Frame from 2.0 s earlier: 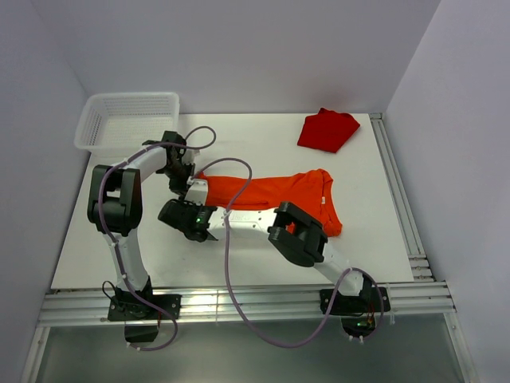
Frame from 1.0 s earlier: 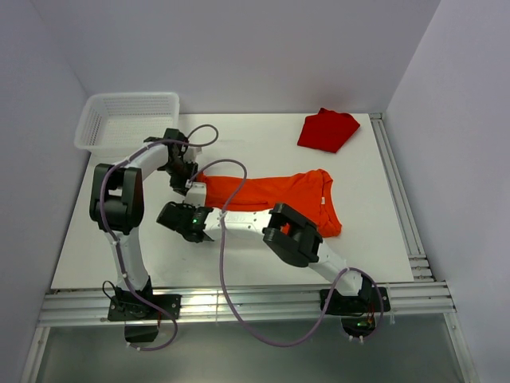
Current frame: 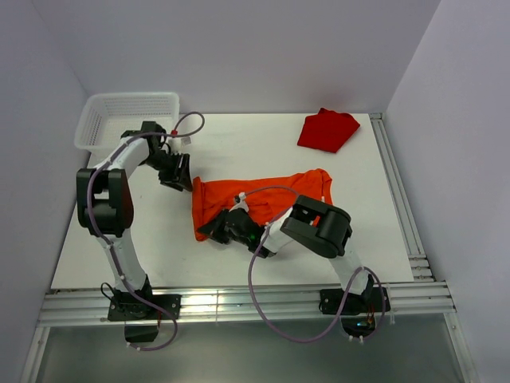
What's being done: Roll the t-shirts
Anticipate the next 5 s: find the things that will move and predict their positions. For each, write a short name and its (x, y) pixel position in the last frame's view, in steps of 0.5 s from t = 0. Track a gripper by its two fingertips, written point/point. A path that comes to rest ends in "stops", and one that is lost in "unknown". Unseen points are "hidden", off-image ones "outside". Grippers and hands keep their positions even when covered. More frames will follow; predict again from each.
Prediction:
robot's left gripper: (184, 190)/(193, 190) (195, 199)/(201, 198) (203, 196)/(203, 196) (198, 196)/(198, 196) (198, 196)/(198, 196) (199, 195)/(200, 196) (191, 180)/(200, 181) (195, 204)/(203, 204) (201, 201)/(201, 201) stops
robot's right gripper: (199, 230)/(199, 230) (198, 229)/(198, 229) (195, 223)/(202, 226) (196, 214)/(205, 217) (191, 210)/(201, 212) (195, 213)/(195, 213) (198, 216)/(198, 216) (198, 219)/(198, 219) (193, 214)/(201, 218) (196, 210)/(208, 214) (190, 210)/(201, 212)

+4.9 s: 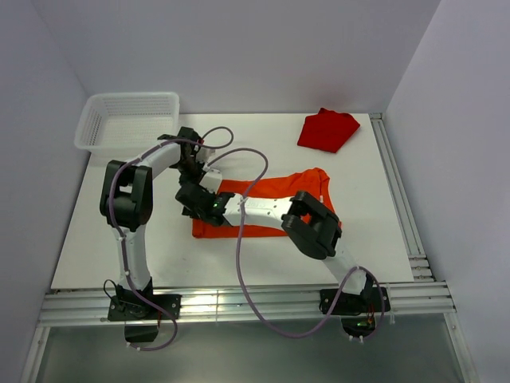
robot's left gripper: (201, 197)/(201, 197) (201, 197)/(201, 197) (201, 197)/(201, 197) (201, 197)/(201, 197) (200, 183)/(210, 185) (189, 192)/(198, 192) (199, 203)/(206, 202) (207, 202)/(208, 202) (205, 198)/(205, 198) (202, 198)/(203, 197) (199, 191)/(199, 191)
robot's right gripper: (188, 207)/(199, 209) (189, 212)/(200, 214) (192, 216)/(203, 217) (197, 219)/(200, 219) (198, 226)/(199, 226) (203, 227)/(203, 228) (207, 228)/(207, 229) (204, 224)/(208, 227) (206, 230)/(212, 233) (205, 233)/(206, 233) (201, 219)/(213, 223)

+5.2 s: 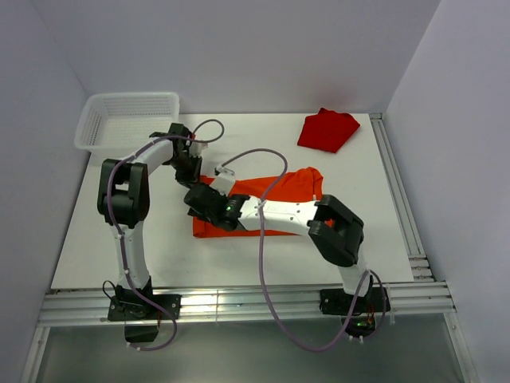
robot's left gripper: (199, 191)/(199, 191) (200, 191)/(200, 191) (201, 191)/(202, 191) (201, 191)/(204, 191) (192, 175)/(203, 176) (186, 186)/(197, 186) (195, 202)/(203, 201) (201, 202)/(204, 202) (201, 201)/(205, 201) stops
robot's right gripper: (194, 207)/(206, 211) (195, 209)/(207, 210) (191, 206)/(203, 207) (196, 212)/(203, 212) (200, 217)/(202, 217) (207, 218)/(208, 218) (202, 215)/(203, 216) (201, 211)/(209, 216) (193, 208)/(205, 211) (200, 224)/(212, 224) (205, 226)/(207, 226)

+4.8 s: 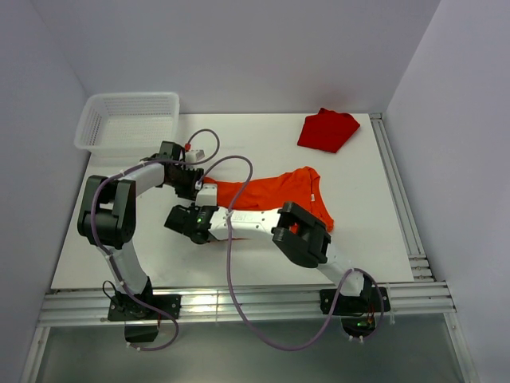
robot's left gripper: (199, 200)/(206, 200) (194, 189)/(205, 190) (189, 197)/(199, 198) (197, 202)/(204, 202) (200, 200)/(208, 201) (201, 200)/(209, 201) (201, 199)/(210, 201) (201, 199)/(210, 201) (201, 197)/(212, 200) (196, 176)/(208, 178) (189, 192)/(200, 193)
robot's right gripper: (203, 225)/(211, 225) (210, 230)/(212, 230) (207, 227)/(208, 227) (203, 227)/(204, 228) (202, 219)/(211, 225) (201, 214)/(213, 218) (205, 216)/(218, 218) (198, 218)/(210, 219) (205, 225)/(216, 226) (209, 228)/(212, 228) (203, 225)/(204, 226)

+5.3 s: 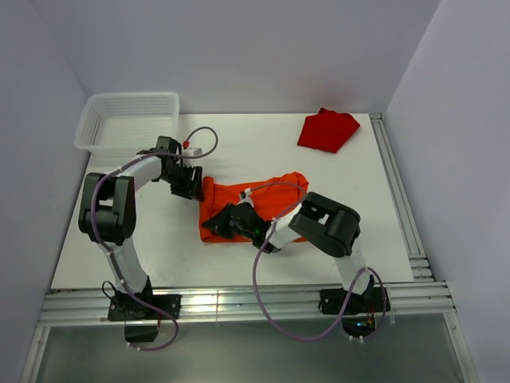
orange t-shirt: (257, 210) (257, 210) (257, 210) (256, 210) (252, 212) (249, 213) stops
robot's left gripper: (193, 198)/(203, 199) (198, 197)/(209, 200) (198, 197)/(208, 199) (198, 197)/(208, 199) (194, 191)/(205, 193) (184, 189)/(195, 191) (190, 202)/(199, 203) stops
robot's right gripper: (203, 225)/(204, 226) (204, 222)/(213, 227) (200, 211)/(211, 215) (204, 217)/(214, 219) (201, 219)/(205, 220) (192, 223)/(194, 223) (191, 226)/(194, 227) (193, 221)/(205, 225) (180, 211)/(193, 212) (190, 221)/(202, 221) (192, 228)/(201, 227)

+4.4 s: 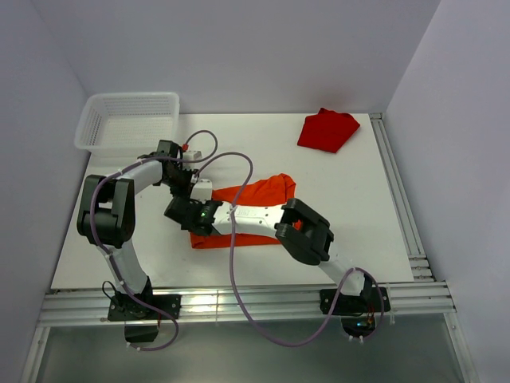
robot's left gripper: (194, 201)/(200, 202) (194, 201)/(202, 202) (193, 199)/(203, 201) (189, 190)/(200, 191) (197, 202)/(199, 202) (199, 201)/(200, 201) (199, 201)/(199, 201) (199, 201)/(200, 201) (199, 201)/(200, 201) (197, 200)/(203, 202) (187, 187)/(197, 188)
robot's right gripper: (190, 220)/(202, 221) (190, 226)/(202, 226) (195, 228)/(196, 228) (199, 229)/(200, 229) (197, 229)/(198, 230) (194, 223)/(205, 228) (199, 222)/(213, 225) (191, 220)/(206, 220) (191, 227)/(205, 226) (198, 229)/(200, 229) (201, 230)/(203, 231)

